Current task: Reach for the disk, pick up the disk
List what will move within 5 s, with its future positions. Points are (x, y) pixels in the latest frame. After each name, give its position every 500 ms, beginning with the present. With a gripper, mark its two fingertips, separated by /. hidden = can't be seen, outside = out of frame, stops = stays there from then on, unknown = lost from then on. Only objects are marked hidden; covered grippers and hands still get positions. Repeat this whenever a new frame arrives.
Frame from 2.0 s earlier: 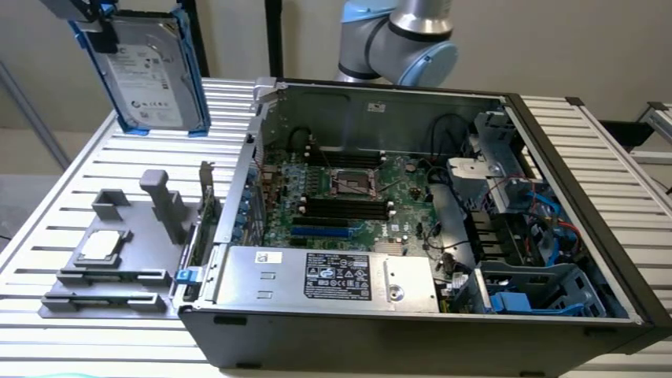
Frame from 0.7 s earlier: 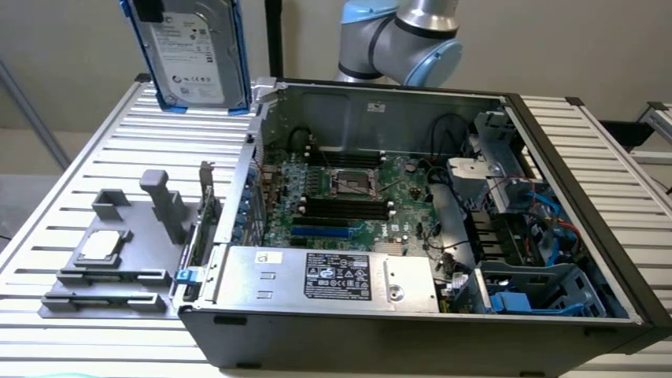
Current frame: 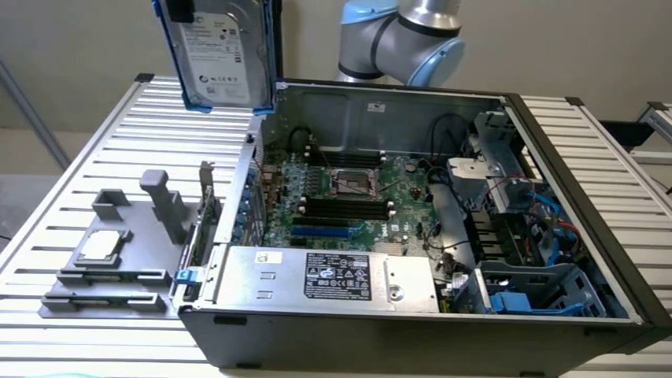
hard drive in blue caddy: (218, 48) (238, 54) (257, 58) (277, 63) (299, 69) (322, 75) (345, 82) (368, 89) (392, 94) (415, 100) (438, 106)
gripper: (190, 9)/(184, 19) (210, 13)/(206, 23) (229, 18)/(225, 29) (248, 24)/(245, 35) (269, 30)/(267, 42) (292, 36)/(291, 49) (315, 43)/(315, 55) (339, 49)/(340, 62) (363, 55)/(366, 69) (388, 61)/(392, 75) (412, 67)/(417, 82)

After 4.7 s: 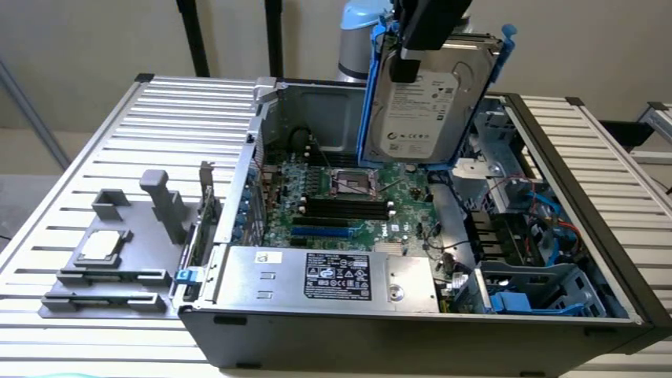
hard drive in blue caddy: (425, 102) (446, 109) (465, 119) (483, 130) (495, 143) (507, 156) (519, 169) (534, 185) (556, 198) (585, 206) (612, 210)
gripper: (399, 63)/(403, 77) (421, 71)/(427, 85) (441, 79)/(448, 95) (456, 89)/(463, 106) (467, 99)/(476, 117) (478, 110)/(487, 130) (491, 122)/(501, 143) (506, 135)/(518, 158) (530, 147)/(544, 171) (565, 155)/(581, 180) (597, 158)/(615, 183)

